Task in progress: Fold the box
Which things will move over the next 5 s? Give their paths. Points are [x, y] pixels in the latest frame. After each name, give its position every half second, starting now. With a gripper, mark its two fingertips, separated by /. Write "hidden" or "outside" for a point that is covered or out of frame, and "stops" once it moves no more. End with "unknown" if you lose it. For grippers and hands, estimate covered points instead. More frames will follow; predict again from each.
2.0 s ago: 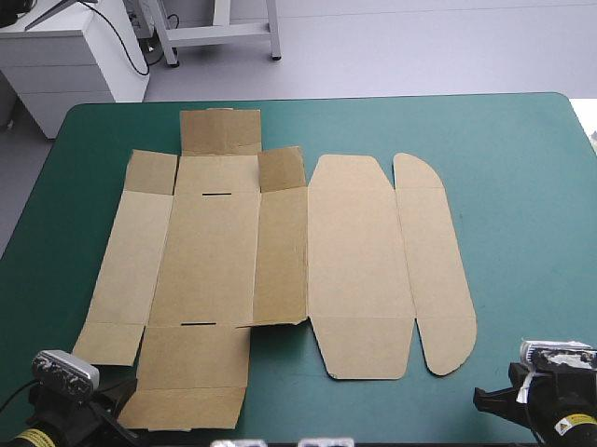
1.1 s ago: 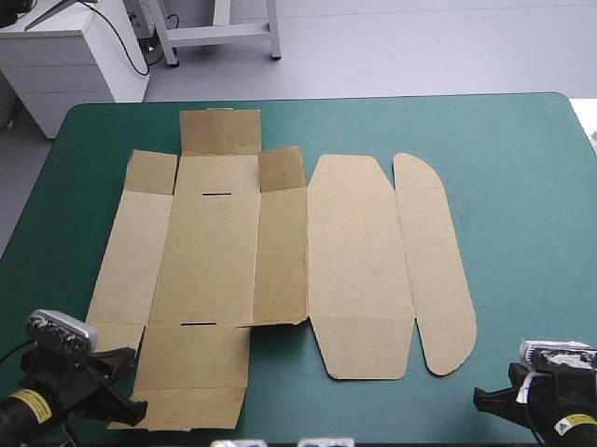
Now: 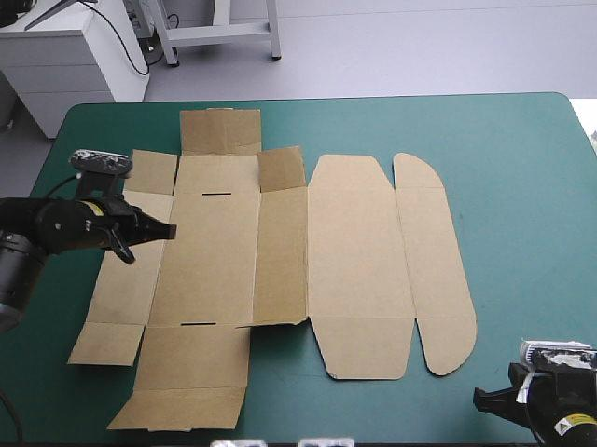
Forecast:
brown cardboard box: [272, 264] [272, 264] [272, 264] [272, 264] [275, 264] [282, 262] [287, 261] [295, 251] [309, 221] [325, 233] [352, 272]
left gripper: [142, 222]/[144, 228] [81, 228]/[76, 243] [85, 261]/[68, 274] [102, 270]/[76, 286] [128, 272]/[104, 286] [145, 271]/[127, 281] [151, 271]/[144, 276] [165, 253]/[159, 257] [178, 193]/[174, 199] [220, 147]/[216, 148] [273, 143]/[271, 144]

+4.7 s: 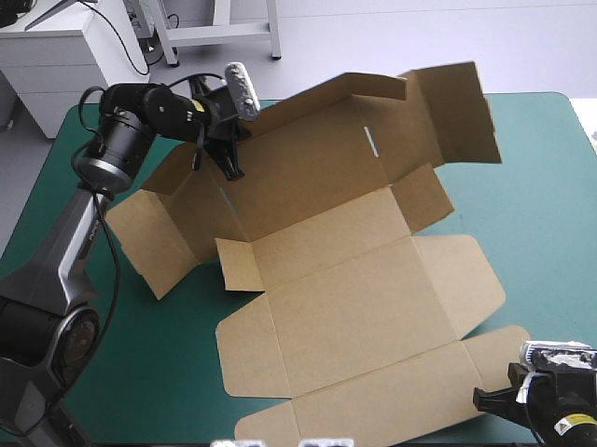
brown cardboard box: [333, 254] [367, 285] [380, 301] [383, 303] [384, 304] [385, 303] [387, 301] [390, 299] stops
left gripper: [248, 133]/[244, 130] [291, 151]/[290, 153] [331, 171]/[331, 177] [344, 181]/[344, 188] [350, 185]/[350, 192] [354, 181]/[354, 189] [360, 177]/[360, 185] [366, 176]/[366, 184] [369, 177]/[369, 184] stops
right gripper: [511, 366]/[541, 367] [511, 366]/[541, 367] [532, 313]/[563, 318] [541, 222]/[570, 227] [535, 175]/[563, 179] [524, 191]/[552, 194] [524, 193]/[554, 198] [523, 194]/[554, 200] [528, 205]/[556, 212] [547, 209]/[574, 217] [547, 198]/[575, 203]

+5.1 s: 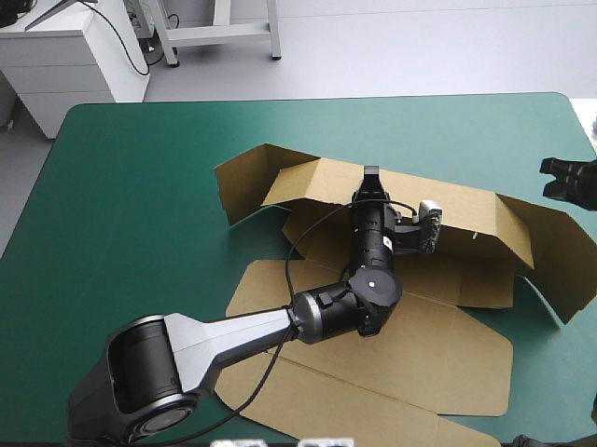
brown cardboard box: [390, 295] [389, 295] [383, 294] [373, 294] [371, 294] [370, 294] [370, 294] [371, 294] [372, 293] stops
left gripper: [371, 178]/[371, 185] [370, 177]/[370, 184] [370, 177]/[370, 184] [372, 174]/[372, 181] [374, 173]/[374, 180] [375, 172]/[375, 180] [376, 172]/[376, 180] [375, 172]/[375, 180] [374, 171]/[374, 179] [369, 177]/[384, 172] [366, 171]/[388, 170]
right gripper: [545, 193]/[573, 197] [548, 219]/[571, 229] [525, 235]/[544, 250] [507, 242]/[520, 253] [491, 254]/[502, 270] [475, 266]/[485, 289] [466, 263]/[481, 281] [467, 244]/[487, 249] [475, 231]/[485, 233] [476, 227]/[484, 230] [475, 219]/[483, 222]

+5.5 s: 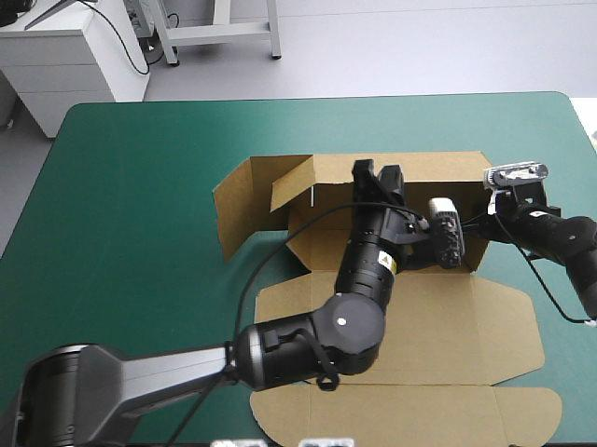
brown cardboard box: [381, 294] [360, 290] [340, 286] [334, 279] [332, 276] [332, 274] [340, 275] [339, 228] [338, 190] [332, 201] [316, 215]
left gripper: [363, 164]/[393, 170] [210, 141]/[222, 151] [67, 124]/[62, 138] [86, 168]/[79, 182] [86, 168]/[80, 182] [85, 167]/[79, 181] [67, 165]/[64, 176] [85, 152]/[84, 159] [161, 130]/[161, 137] [191, 136]/[191, 143] [187, 152]/[187, 159]
right gripper: [474, 210]/[482, 213] [448, 199]/[457, 200] [422, 188]/[432, 188] [400, 186]/[411, 184] [400, 166]/[419, 164] [397, 177]/[420, 174] [397, 189]/[410, 185] [421, 151]/[430, 148] [438, 116]/[448, 115] [421, 119]/[431, 118] [386, 121]/[396, 120]

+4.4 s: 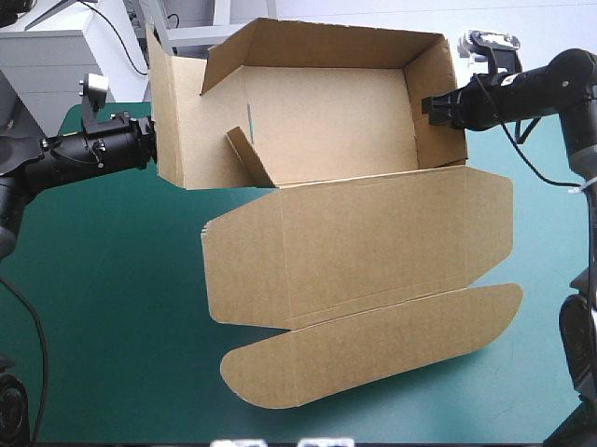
brown cardboard box: [337, 197] [317, 214] [310, 218] [303, 221] [288, 224] [293, 230] [288, 235] [287, 248] [291, 270] [295, 292] [299, 299]
left gripper: [192, 131]/[192, 139] [188, 151]/[188, 157] [187, 158]/[187, 165] [186, 165]/[186, 172] [191, 157]/[186, 172] [205, 174]/[187, 186] [194, 185]/[173, 192] [195, 195]/[175, 198] [208, 204]/[193, 206] [222, 212]/[211, 214] [233, 220]/[220, 220]
right gripper: [431, 118]/[441, 117] [388, 120]/[398, 119] [381, 124]/[390, 123] [373, 128]/[383, 126] [359, 129]/[368, 127] [348, 138]/[357, 135] [346, 143]/[355, 140] [351, 159]/[360, 157] [361, 185]/[371, 184] [372, 212]/[381, 210] [374, 223]/[386, 221]

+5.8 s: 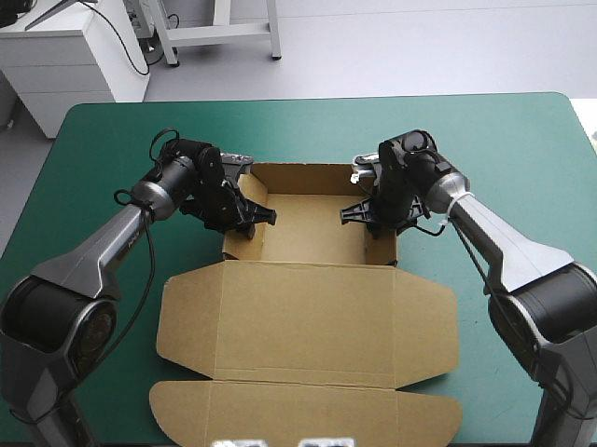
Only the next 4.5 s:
brown cardboard box: [307, 304] [309, 303] [312, 302] [312, 302] [318, 300] [437, 279] [525, 262] [516, 262] stops
left gripper: [249, 232]/[232, 230] [241, 169]/[228, 184] [233, 106]/[224, 138] [114, 227]/[84, 234] [148, 363]/[117, 368] [150, 357]/[119, 363] stops
right gripper: [374, 234]/[390, 231] [381, 205]/[404, 203] [389, 175]/[419, 175] [378, 189]/[403, 188] [374, 211]/[386, 209] outside outside outside [588, 168]/[593, 174] [524, 234]/[556, 237]

